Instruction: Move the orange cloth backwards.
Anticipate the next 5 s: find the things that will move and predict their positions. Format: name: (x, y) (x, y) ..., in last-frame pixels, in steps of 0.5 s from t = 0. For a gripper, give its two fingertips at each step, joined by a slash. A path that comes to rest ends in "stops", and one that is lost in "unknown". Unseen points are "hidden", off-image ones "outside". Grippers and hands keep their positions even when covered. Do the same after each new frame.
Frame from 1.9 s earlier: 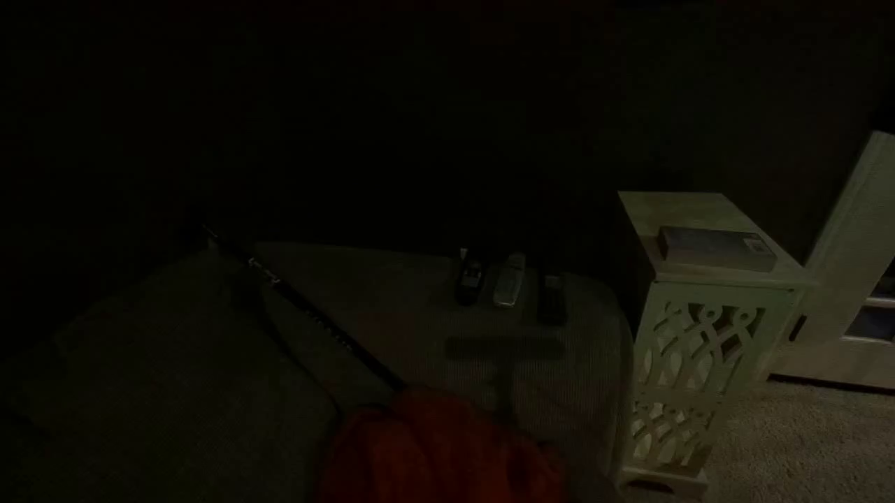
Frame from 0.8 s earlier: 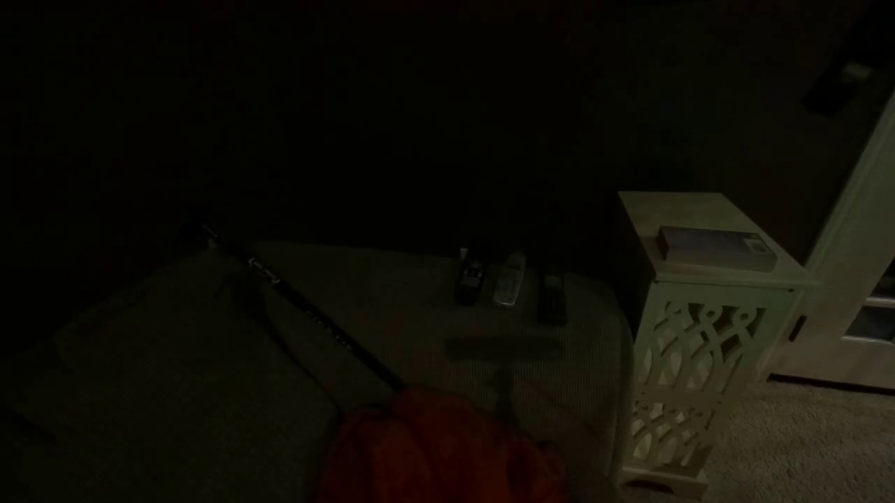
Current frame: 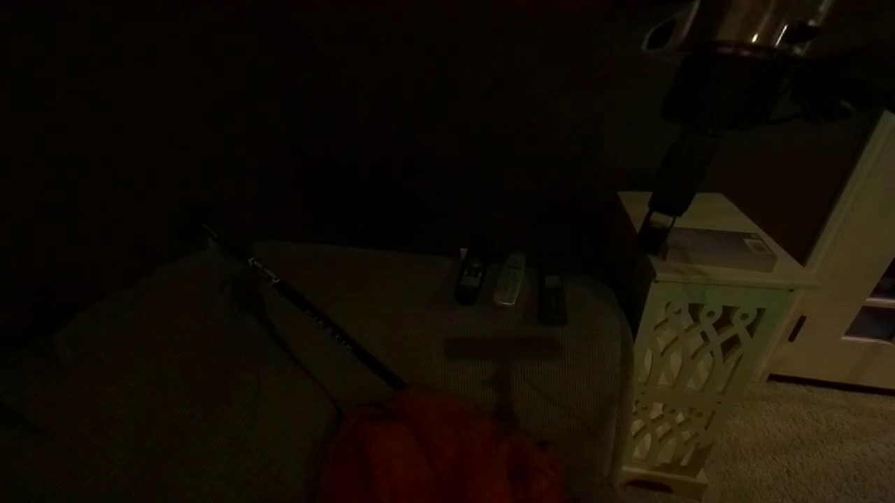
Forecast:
gripper: (650, 235)/(644, 250) (619, 276)/(605, 292) (546, 387)/(523, 423) (532, 378)/(504, 403) (485, 435)/(434, 451) (474, 496)/outside outside outside outside outside outside

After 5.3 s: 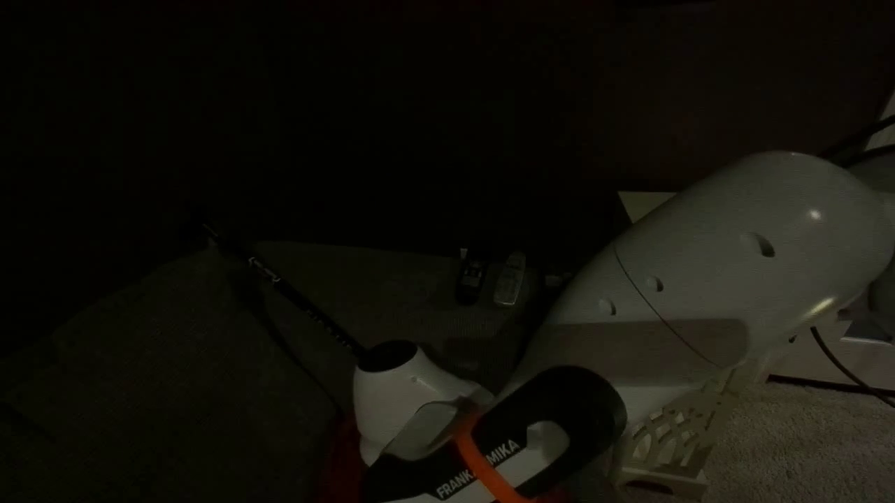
orange cloth: (439, 458) (439, 458) (439, 458) (439, 458) (439, 458) (439, 458) (439, 458) (439, 458) (433, 459) (420, 446) (396, 426)
gripper: outside outside outside outside outside outside outside outside (397, 494)/(394, 495) (372, 378)/(369, 378) (335, 294)/(332, 293)

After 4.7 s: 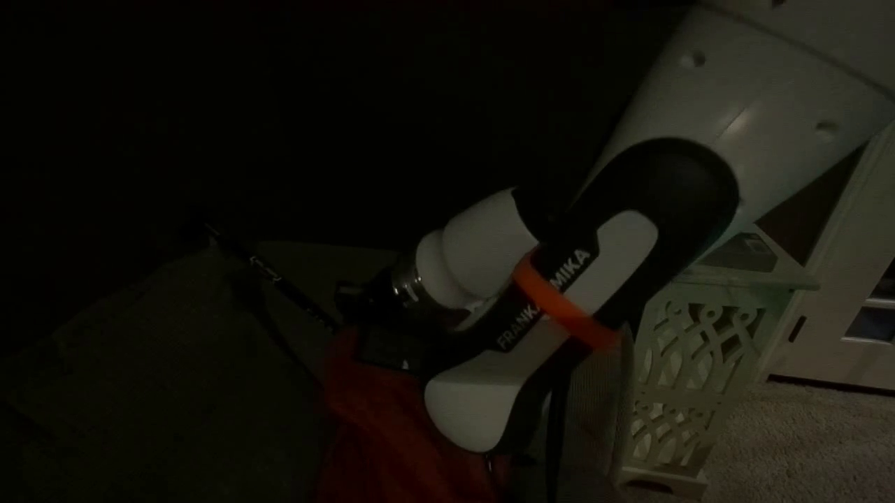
orange cloth: (413, 437) (392, 421) (366, 390) (305, 328) (270, 308) (297, 362) (322, 409) (345, 433) (368, 456) stops
gripper: (351, 324)/(348, 323) (339, 297)/(336, 296) (320, 240)/(317, 238) (223, 39)/(218, 35) outside outside (231, 284)/(227, 283) (227, 400)/(223, 401) (258, 353)/(220, 358) (361, 367)/(300, 371) (419, 387)/(370, 378)

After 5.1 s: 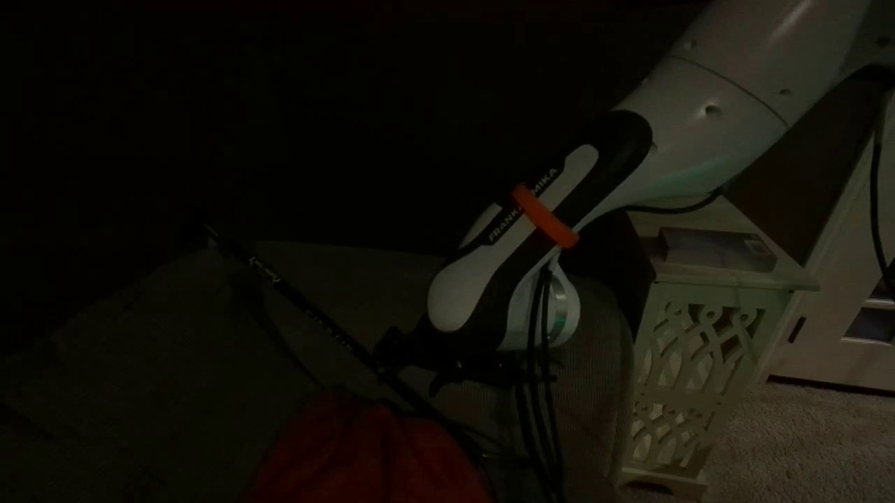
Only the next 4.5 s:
orange cloth: (371, 460) (371, 460) (371, 460) (371, 460) (367, 460) (363, 459) (357, 457) (351, 455) (337, 454) (319, 463)
black pole: (352, 344) (352, 344) (352, 344) (352, 344) (343, 349) (337, 352) (333, 354) (330, 356) stops
gripper: (430, 391)/(383, 381) (449, 405)/(401, 400) (483, 455)/(436, 462) (473, 437)/(430, 445) (455, 440)/(419, 445) (440, 443)/(427, 444) (398, 440)/(395, 440) (275, 390)/(270, 389) (267, 391)/(262, 391) (179, 436)/(172, 437)

